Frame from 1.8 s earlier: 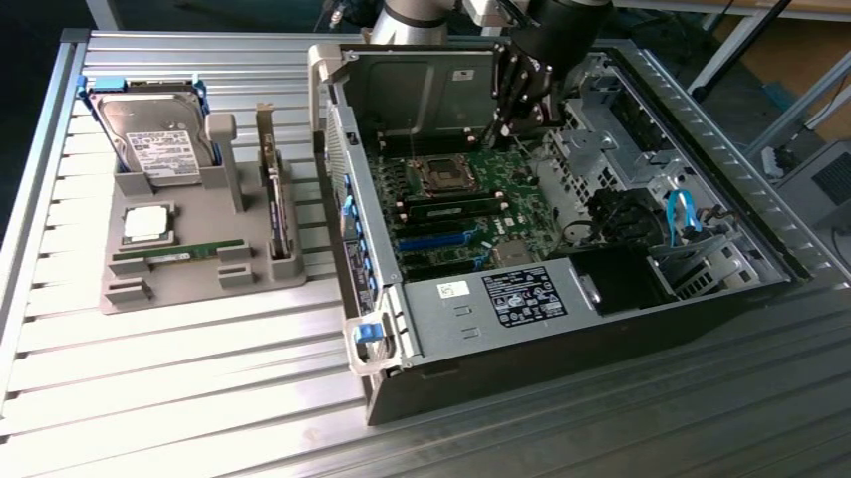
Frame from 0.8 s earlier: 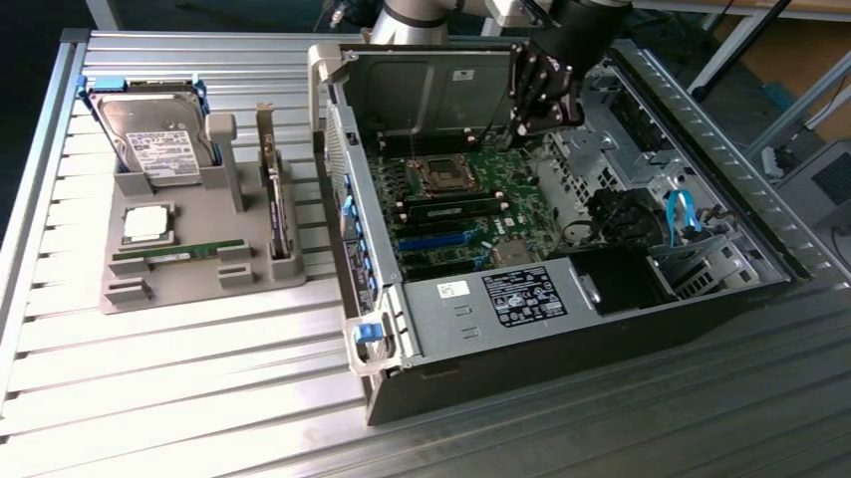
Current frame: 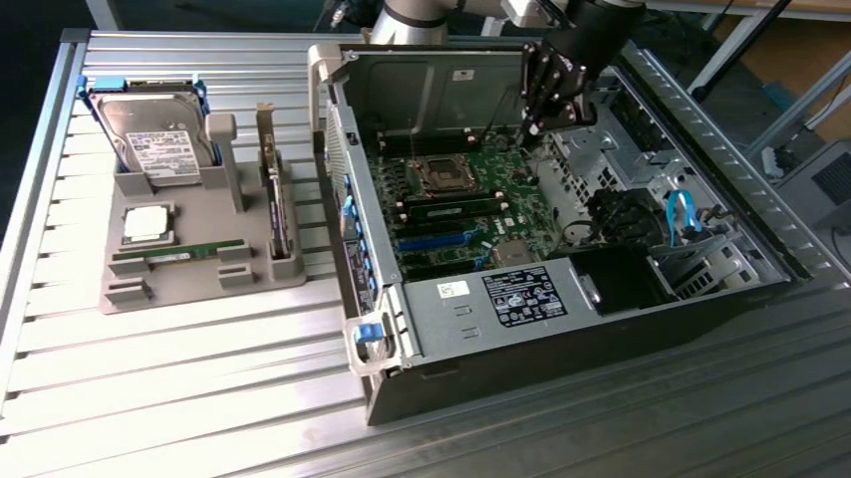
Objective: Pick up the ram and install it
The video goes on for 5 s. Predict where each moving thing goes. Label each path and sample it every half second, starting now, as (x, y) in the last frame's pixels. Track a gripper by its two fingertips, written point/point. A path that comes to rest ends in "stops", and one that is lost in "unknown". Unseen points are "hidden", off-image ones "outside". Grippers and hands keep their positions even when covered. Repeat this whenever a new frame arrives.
black robot gripper: (516, 145)/(519, 149) (519, 145)/(521, 149) (519, 145)/(522, 149) (519, 146)/(522, 150) (518, 150)/(520, 154) (514, 157)/(517, 161) (511, 165)/(513, 169) (507, 172)/(510, 176) (505, 177)/(507, 181) (501, 184)/(503, 188) (499, 189)/(501, 193)

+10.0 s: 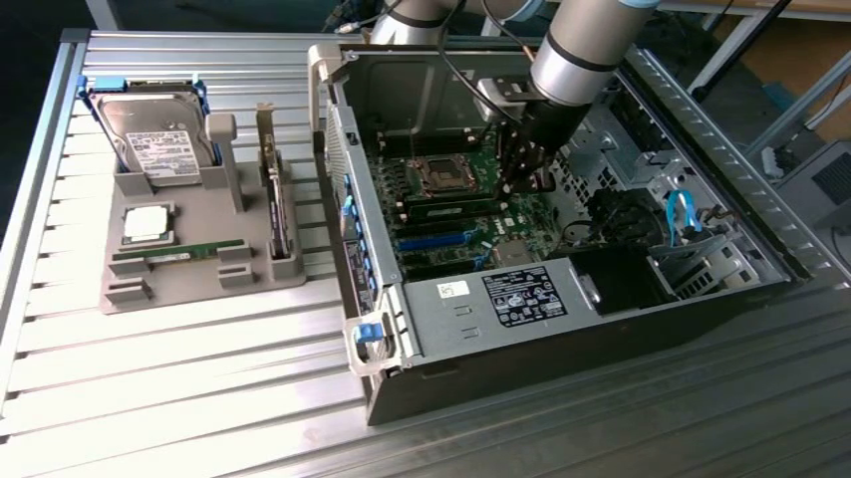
black robot gripper: (493, 198)/(496, 202) (493, 199)/(496, 202) (493, 199)/(496, 202) (493, 199)/(496, 202) (494, 197)/(497, 200) (496, 195)/(498, 197) (496, 193)/(499, 195) (495, 193)/(497, 195) (491, 193)/(494, 195) (483, 193)/(486, 196) (474, 193)/(476, 196)

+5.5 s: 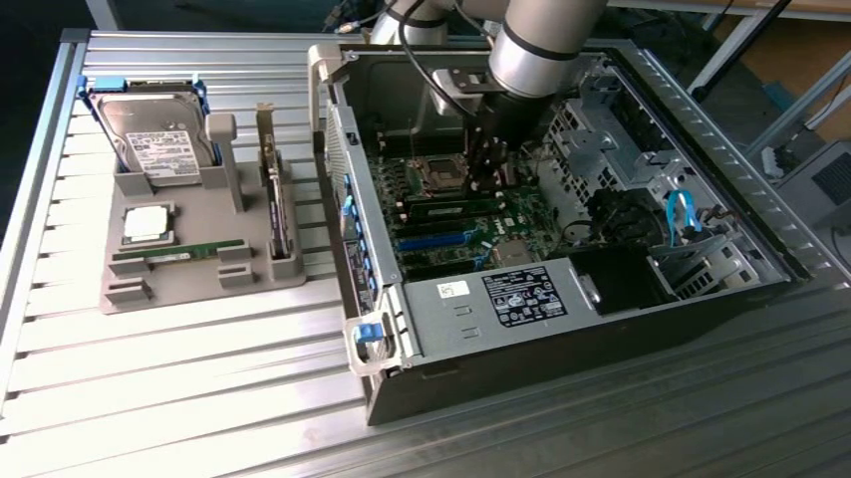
black robot gripper: (464, 194)/(467, 197) (456, 194)/(459, 197) (449, 194)/(452, 197) (444, 195)/(447, 198) stops

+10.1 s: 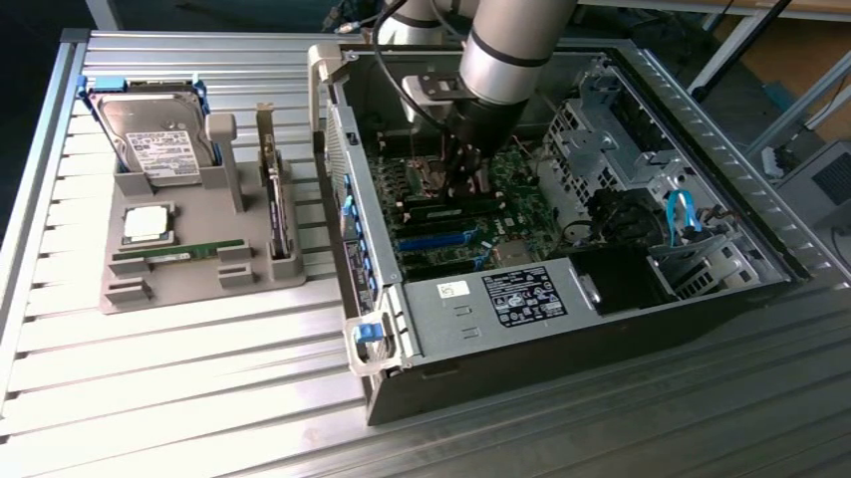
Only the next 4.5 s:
black robot gripper: (443, 198)/(445, 200) (444, 192)/(447, 195) (447, 185)/(450, 188) (451, 177)/(453, 181) (453, 167)/(456, 171) (456, 160)/(459, 164) (460, 154)/(463, 158) (463, 149)/(466, 153) (467, 144)/(470, 147) (471, 138)/(473, 142)

